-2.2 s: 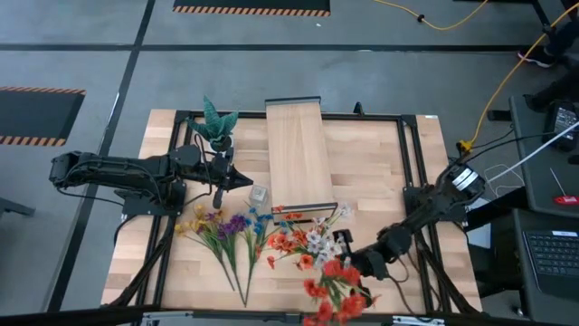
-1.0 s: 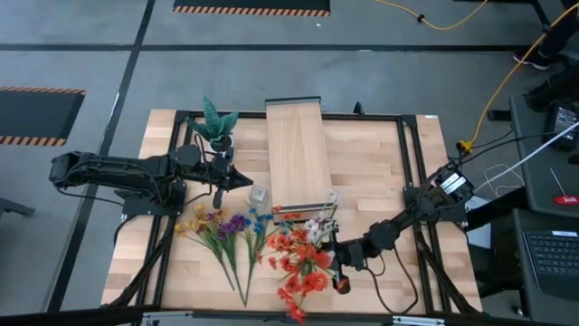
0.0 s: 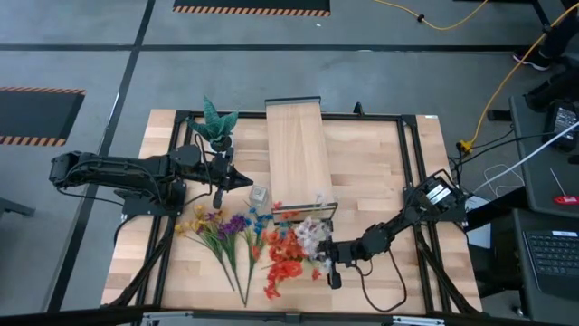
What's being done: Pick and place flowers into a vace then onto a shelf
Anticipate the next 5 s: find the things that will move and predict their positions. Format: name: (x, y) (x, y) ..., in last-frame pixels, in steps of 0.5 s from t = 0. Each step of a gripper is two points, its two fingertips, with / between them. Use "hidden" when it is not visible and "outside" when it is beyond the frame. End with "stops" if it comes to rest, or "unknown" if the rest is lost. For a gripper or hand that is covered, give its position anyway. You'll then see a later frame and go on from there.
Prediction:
red flower bunch: (292, 263) (298, 268) (298, 267) (301, 267) (312, 270) (317, 270) stops
orange flower bunch: (284, 241) (295, 239) (293, 238) (294, 239) (298, 239) (299, 241) stops
white flower bunch: (312, 237) (323, 243) (322, 243) (323, 243) (329, 240) (331, 237) stops
robot's right gripper: (303, 257)/(303, 257) (307, 261)/(307, 261) (310, 261)/(310, 260) (310, 261)/(310, 260) (316, 265)/(317, 258) (318, 264)/(319, 256) (324, 263)/(325, 256) (328, 265)/(331, 254) (325, 270)/(329, 253) (314, 264)/(318, 247) (307, 262)/(311, 246)

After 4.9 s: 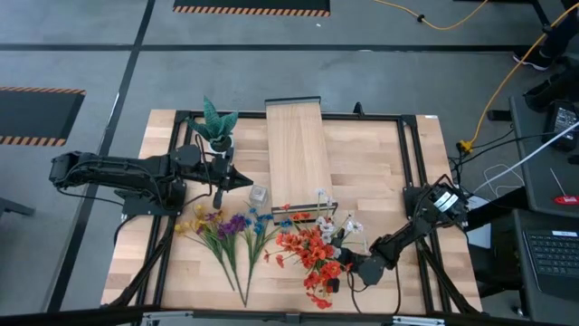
red flower bunch: (320, 270) (320, 270) (334, 264) (347, 259) (351, 228) (354, 196) (348, 160) (322, 117) (310, 96) stops
orange flower bunch: (298, 244) (298, 244) (306, 238) (315, 231) (316, 207) (318, 184) (312, 152) (292, 107) (284, 84) stops
white flower bunch: (331, 235) (331, 235) (350, 230) (369, 226) (371, 195) (373, 164) (364, 127) (335, 84) (323, 66) stops
green glass vase: hidden hidden hidden hidden hidden hidden hidden (304, 133) (302, 119) stops
robot's left gripper: (254, 183)/(253, 183) (254, 183)/(254, 183) (254, 183)/(253, 183) (254, 183)/(253, 183) (254, 183)/(253, 183) (254, 180)/(254, 180) (253, 157)/(253, 157) stops
robot's right gripper: (307, 261)/(310, 245) (311, 260)/(314, 248) (311, 254)/(313, 246) (320, 243)/(322, 235) (322, 225)/(323, 216) (328, 193)/(328, 185) (325, 157)/(324, 150) (304, 126)/(303, 119) (299, 107)/(299, 101) stops

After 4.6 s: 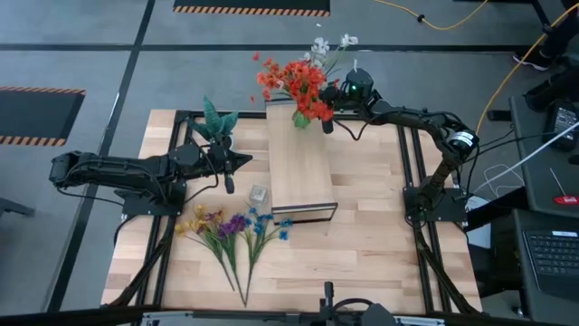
robot's left gripper: (253, 157)/(253, 157) (253, 157)/(253, 157) (253, 157)/(253, 157) (253, 157)/(253, 157) (253, 157)/(253, 157) (253, 157)/(253, 157) (251, 163)/(251, 163) (258, 176)/(258, 176) (247, 198)/(247, 198) (239, 224)/(240, 225) (231, 236)/(240, 239)
robot's right gripper: (298, 107)/(297, 101) (295, 108)/(295, 102) (295, 114)/(294, 101) (295, 113)/(295, 99) (300, 115)/(299, 101) (312, 116)/(312, 102) (329, 119)/(329, 119) (343, 148)/(343, 147) (343, 160)/(343, 159) stops

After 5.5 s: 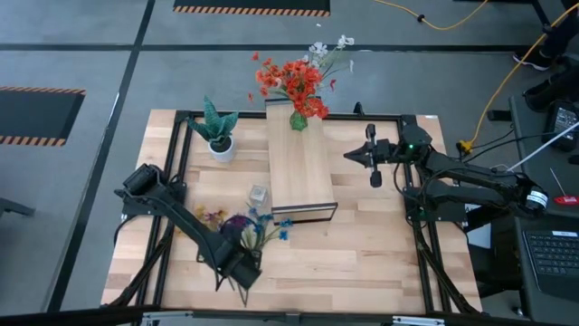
purple flower bunch: (230, 244) (230, 244) (230, 244) (230, 244) (231, 244) (234, 241) (231, 233) (231, 213) (231, 190) (228, 167) (232, 171)
robot's left gripper: (228, 256)/(240, 258) (230, 256)/(241, 257) (226, 259)/(237, 259) (225, 255)/(237, 255) (228, 255)/(238, 255) (233, 255)/(234, 255) (231, 250)/(232, 250) (224, 228)/(225, 228) (230, 202)/(231, 202) (229, 175)/(230, 176) (231, 181)/(231, 182)

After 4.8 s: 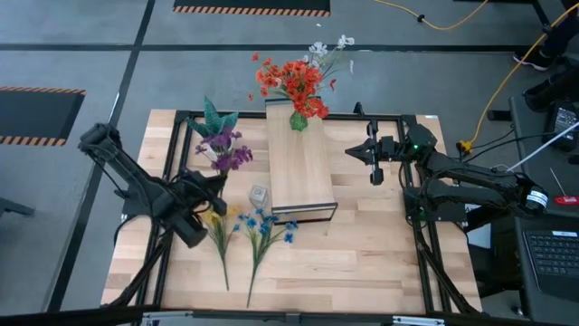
purple flower bunch: (223, 163) (245, 182) (246, 174) (250, 167) (257, 164) (259, 163) (259, 160) (260, 156) (262, 155) (267, 156) (270, 160)
robot's left gripper: (226, 176)/(227, 176) (244, 190)/(245, 191) (258, 181)/(258, 182) (257, 171)/(257, 172) (263, 173)/(263, 174) (263, 169)/(264, 170) (259, 167)/(260, 168) (257, 164)/(259, 168) (255, 162)/(259, 170) (249, 167)/(253, 175) (251, 188)/(251, 189)

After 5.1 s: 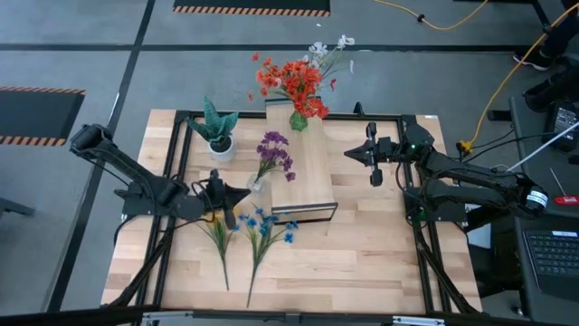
blue flower bunch: (261, 245) (261, 245) (261, 245) (261, 245) (261, 245) (261, 245) (261, 245) (261, 245) (263, 245) (257, 248) (244, 243)
robot's left gripper: (251, 191)/(251, 191) (256, 218)/(256, 218) (258, 243)/(258, 243) (252, 258)/(252, 258) (251, 262)/(257, 266) (250, 259)/(259, 265) (251, 256)/(260, 262) (254, 255)/(263, 261) (256, 260)/(257, 261) (250, 264)/(251, 264) (234, 255)/(235, 255)

